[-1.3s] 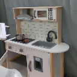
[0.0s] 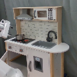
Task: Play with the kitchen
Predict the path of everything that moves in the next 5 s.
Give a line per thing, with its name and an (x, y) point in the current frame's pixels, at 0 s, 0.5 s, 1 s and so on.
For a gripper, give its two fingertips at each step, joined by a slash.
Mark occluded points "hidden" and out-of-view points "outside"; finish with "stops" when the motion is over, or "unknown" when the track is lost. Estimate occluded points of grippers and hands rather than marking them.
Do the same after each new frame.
white robot gripper: (13, 28)/(11, 35) (13, 29)/(11, 36) (14, 29)/(12, 36) (15, 30)/(12, 36) (16, 31)/(13, 36) (17, 31)/(14, 36) (17, 31)/(14, 36) (18, 32)/(16, 37) (20, 33)/(17, 37) (22, 34)/(19, 37) (22, 35)/(20, 37)

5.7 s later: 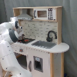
small silver metal pot: (20, 37) (21, 36) (21, 35) (23, 36) (25, 36) (26, 37) (29, 39) hidden hidden (39, 42) (42, 43)
white robot gripper: (22, 36)/(21, 37) (22, 35)/(21, 36) (22, 34)/(22, 35) (24, 34)/(23, 35) (25, 34)/(25, 35) (27, 36)/(26, 37) (29, 37)/(29, 38) (31, 38)/(31, 39) (34, 37)/(33, 38) (38, 39)/(37, 40) (42, 41)/(41, 42)

